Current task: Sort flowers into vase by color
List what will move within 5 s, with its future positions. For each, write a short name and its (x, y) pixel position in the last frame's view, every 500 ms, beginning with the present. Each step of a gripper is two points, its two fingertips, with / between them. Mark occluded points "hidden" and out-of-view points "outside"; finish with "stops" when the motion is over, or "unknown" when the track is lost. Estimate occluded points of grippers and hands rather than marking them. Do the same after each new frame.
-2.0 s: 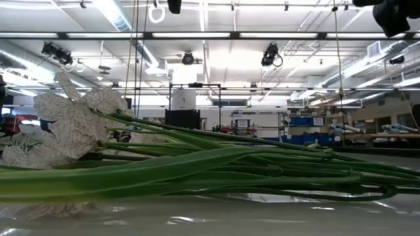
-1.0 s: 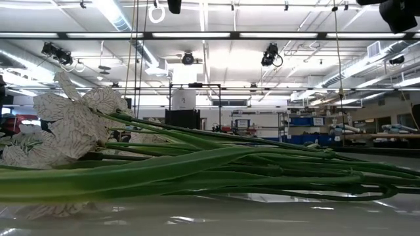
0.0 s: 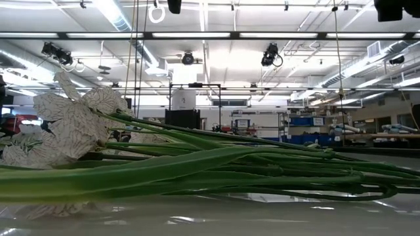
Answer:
blue artificial flower: hidden hidden hidden hidden (249, 66) (240, 81) (226, 108) (226, 102) (251, 49) (270, 7) hidden
robot's right gripper: outside outside outside outside outside (292, 79)/(292, 100) (289, 134)/(291, 145) (279, 164)/(280, 167) (252, 91)/(252, 91) outside outside

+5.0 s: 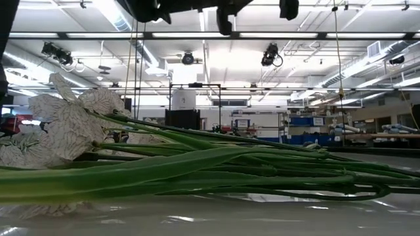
blue artificial flower: hidden hidden hidden (275, 14) (324, 17) (367, 18) hidden hidden hidden hidden hidden
robot's left gripper: outside outside (272, 10)/(272, 9) (269, 22)/(269, 20) (255, 9)/outside outside outside outside outside outside outside
robot's right gripper: outside outside outside outside (320, 10)/(320, 10) outside outside outside outside outside outside

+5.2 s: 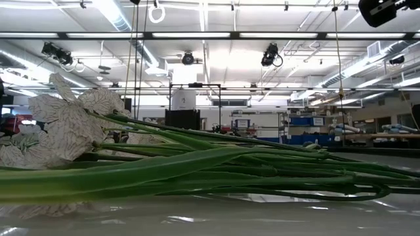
robot's left gripper: outside outside outside outside (176, 3)/outside (163, 25)/(168, 19) (160, 39)/(165, 34) (147, 50)/(153, 45) (140, 66)/(147, 62) (154, 77)/(159, 73) (156, 80)/(158, 77)
robot's right gripper: outside (417, 1)/(415, 2) outside outside outside outside/(358, 9) (307, 28)/(317, 39) (273, 75)/(286, 81) (287, 122)/(300, 125) (298, 148)/(313, 148) (287, 146)/(288, 146)

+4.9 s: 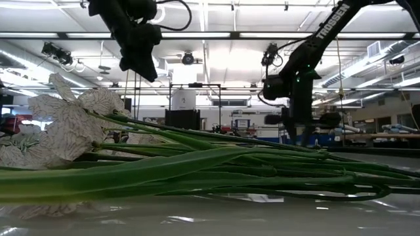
thin-stemmed artificial flower: hidden (229, 68) (228, 53) (227, 37) (217, 18) (196, 14) (192, 12) (185, 12) (185, 12) hidden hidden
robot's left gripper: (153, 81)/(156, 78) (185, 60)/(188, 53) (224, 28)/(227, 12) (231, 11)/(232, 7) outside outside outside outside outside outside outside
robot's right gripper: (296, 152)/(302, 152) (229, 74)/(229, 74) (224, 8)/(224, 8) outside outside outside outside outside stops

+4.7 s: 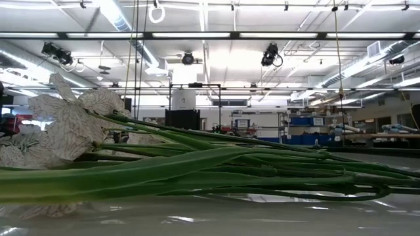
robot's left gripper: outside outside outside outside outside outside outside (88, 28)/(88, 19) (132, 80)/(139, 73) (111, 119)/(120, 117) (96, 129)/(105, 128)

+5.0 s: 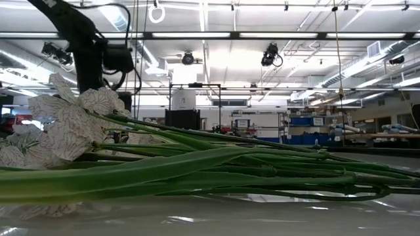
artificial flower with dark round bloom: hidden hidden hidden hidden hidden hidden (130, 54) (55, 33) hidden hidden hidden
robot's left gripper: (96, 129)/(105, 128) (95, 146)/(105, 146) (86, 142)/(97, 142) (84, 145)/(98, 145) (93, 152)/(100, 152) (101, 135)/(102, 135) (118, 74)/(119, 73) (111, 18)/(111, 18) outside outside outside

